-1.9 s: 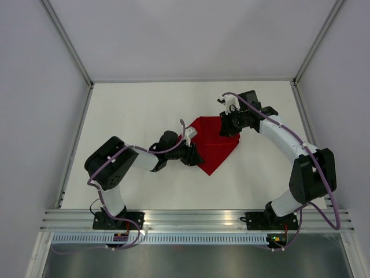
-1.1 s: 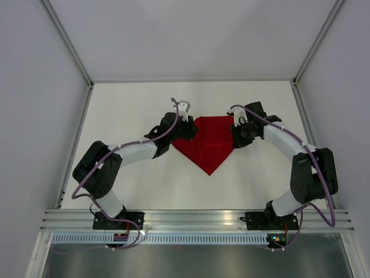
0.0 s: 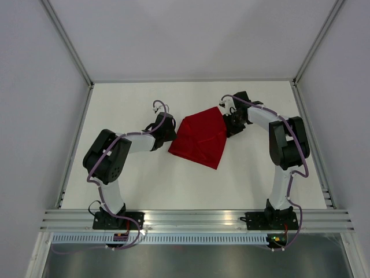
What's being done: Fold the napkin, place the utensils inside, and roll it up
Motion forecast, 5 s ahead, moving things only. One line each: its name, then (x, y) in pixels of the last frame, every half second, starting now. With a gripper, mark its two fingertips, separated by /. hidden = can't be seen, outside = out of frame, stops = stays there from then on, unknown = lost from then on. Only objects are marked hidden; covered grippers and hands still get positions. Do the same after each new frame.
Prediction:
robot's left gripper: (173, 134)/(175, 134) (172, 140)/(175, 139) (166, 135)/(170, 134) (165, 120)/(172, 118) (158, 115)/(167, 113) (155, 115)/(164, 112) (154, 113)/(164, 110) (154, 113)/(163, 111) (155, 117)/(165, 115) (157, 130)/(167, 129) (165, 132)/(175, 134)
robot's right gripper: (228, 136)/(230, 135) (225, 127)/(227, 126) (235, 117)/(240, 115) (226, 139)/(231, 133) (204, 150)/(207, 142) (197, 158)/(199, 150) (198, 161)/(200, 152) (200, 164)/(201, 154) (201, 160)/(202, 150) (201, 160)/(201, 152) (200, 159)/(201, 154)

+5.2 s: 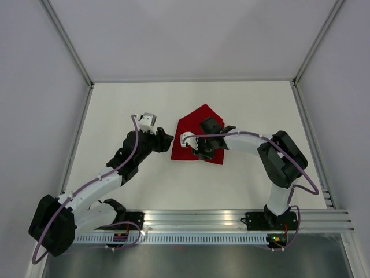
red cloth napkin: (199, 137) (199, 137) (199, 137) (199, 137) (199, 137) (203, 138) (207, 140) (206, 140) (204, 142) (204, 145) (204, 146)
robot's left gripper: (163, 134)/(173, 136) (164, 137)/(168, 138) (182, 149)/(186, 155) (195, 147)/(198, 155) (194, 152)/(197, 163) (196, 149)/(197, 160) (202, 154)/(202, 161) (204, 161)/(204, 161) (207, 163)/(207, 163) stops
robot's right gripper: (200, 158)/(201, 154) (201, 157)/(201, 154) (201, 156)/(201, 154) (201, 156)/(201, 155) (201, 156)/(201, 155) (203, 159)/(203, 158) (206, 161)/(206, 160) (208, 162)/(208, 160) (213, 157)/(214, 151) (227, 143)/(230, 138) (229, 156)/(231, 146)

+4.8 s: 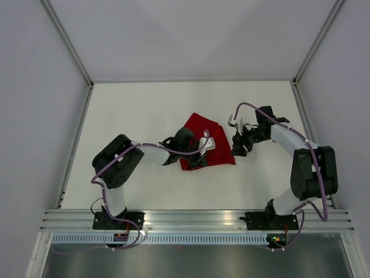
robot's right gripper: (230, 154)/(233, 146) (217, 169)/(217, 155) (213, 168)/(213, 154) (212, 164)/(211, 153) (210, 166)/(209, 155) (211, 167)/(210, 156) (215, 166)/(215, 155) (220, 176)/(219, 165) (217, 172)/(217, 162) (217, 170)/(217, 166) (216, 170)/(216, 169)

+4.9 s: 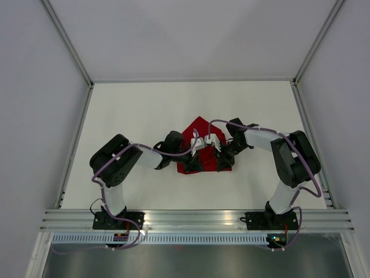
robot's left gripper: (204, 169)/(204, 170) (202, 165)/(203, 167) (203, 163)/(204, 166) (205, 167)/(206, 168) (207, 169)/(207, 169) (206, 170)/(206, 170) (206, 170)/(206, 170) (206, 169)/(206, 169) (202, 165)/(203, 168) (196, 160)/(198, 164) (190, 147)/(194, 151)
robot's right gripper: (217, 170)/(217, 168) (216, 170)/(216, 170) (217, 170)/(217, 169) (218, 169)/(218, 168) (220, 169)/(221, 159) (216, 175)/(215, 158) (213, 173)/(209, 157) (213, 169)/(212, 166) (210, 168)/(209, 166) stops

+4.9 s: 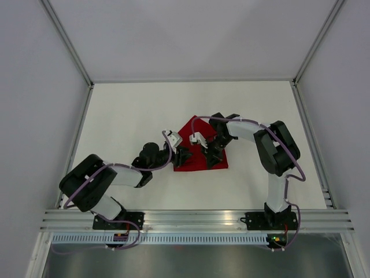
red cloth napkin: (199, 147) (201, 147) (207, 149) (211, 149) (212, 150) (211, 151) (209, 152) (207, 152) (207, 153) (207, 153) (204, 153)
robot's left gripper: (190, 149)/(193, 153) (199, 157)/(201, 163) (203, 163)/(204, 173) (209, 165)/(209, 171) (211, 169)/(211, 171) (213, 171)/(213, 174) (212, 172)/(212, 174) (210, 173)/(210, 174) stops
robot's right gripper: (208, 168)/(207, 167) (208, 168)/(208, 167) (211, 170)/(211, 169) (214, 170)/(214, 170) (217, 170)/(217, 170) (218, 171)/(218, 170) (218, 152)/(218, 148) (226, 162)/(227, 151) (215, 177)/(214, 163) (213, 176)/(212, 168) (212, 174)/(211, 172)

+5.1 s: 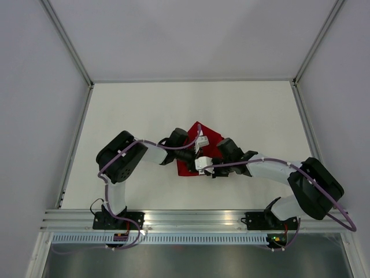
red cloth napkin: (203, 153) (201, 152) (200, 152) (200, 151) (205, 154) (209, 156) (211, 156) (212, 155) (212, 155) (210, 155) (206, 155)
robot's left gripper: (207, 172)/(207, 172) (201, 163)/(201, 164) (183, 140)/(183, 141) (173, 130)/(178, 134) (191, 155)/(197, 164) (200, 168)/(205, 182) (209, 171)/(211, 179) (213, 170)/(213, 176) (215, 172)/(215, 174) (211, 171)/(211, 173) (209, 170)/(209, 171)
robot's right gripper: (211, 173)/(211, 171) (209, 173)/(209, 171) (208, 172)/(208, 170) (207, 172)/(207, 171) (208, 173)/(208, 173) (212, 175)/(212, 175) (214, 175)/(215, 175) (216, 174)/(216, 174) (218, 172)/(218, 171) (222, 150)/(224, 144) (221, 170)/(222, 158)

